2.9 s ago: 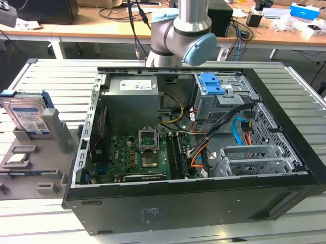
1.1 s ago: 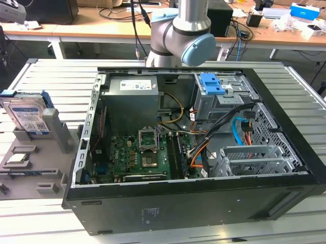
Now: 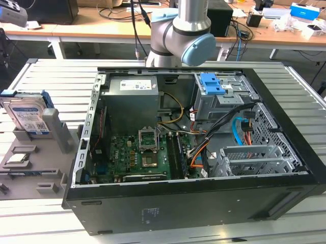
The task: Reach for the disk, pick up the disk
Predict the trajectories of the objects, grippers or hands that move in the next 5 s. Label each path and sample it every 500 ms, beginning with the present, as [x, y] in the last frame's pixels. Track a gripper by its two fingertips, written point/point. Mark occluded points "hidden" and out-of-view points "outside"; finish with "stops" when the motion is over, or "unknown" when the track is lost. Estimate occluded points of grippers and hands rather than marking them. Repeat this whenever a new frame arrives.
black two-finger gripper: [0, 94]/[10, 81] [0, 95]/[11, 83] [1, 97]/[12, 84] [2, 99]/[13, 86] [3, 101]/[15, 87] [5, 103]/[16, 89] [7, 106]/[18, 92] [9, 109]/[20, 96] [11, 111]/[21, 98] [12, 112]/[21, 99] [14, 112]/[21, 101]

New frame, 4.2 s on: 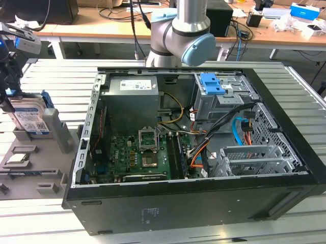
hard disk in blue caddy: [32, 115] [32, 115] [32, 115] [32, 115] [31, 116] [31, 116] [31, 116] [31, 117] [30, 115] [28, 112] [27, 109]
black two-finger gripper: [12, 112]/[21, 99] [13, 112]/[21, 100] [14, 112]/[20, 101] [16, 113]/[20, 103] [16, 113]/[20, 103] [16, 113]/[20, 104] [16, 114]/[20, 104] [16, 114]/[19, 105] [14, 112]/[18, 102] [12, 109]/[16, 99] [10, 106]/[14, 96]

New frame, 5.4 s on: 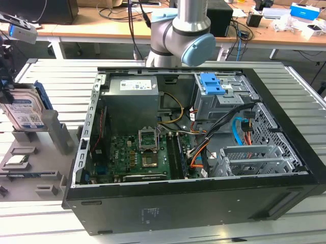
hard disk in blue caddy: [26, 107] [24, 104] [23, 101] [21, 97] [18, 92] [16, 88] [14, 84] [12, 80] [10, 74] [8, 68] [5, 62]
black two-finger gripper: [9, 103]/[12, 94] [6, 99]/[10, 90] [4, 95]/[8, 86] [1, 91]/[5, 82] [0, 85]/[2, 76] outside outside outside outside outside outside

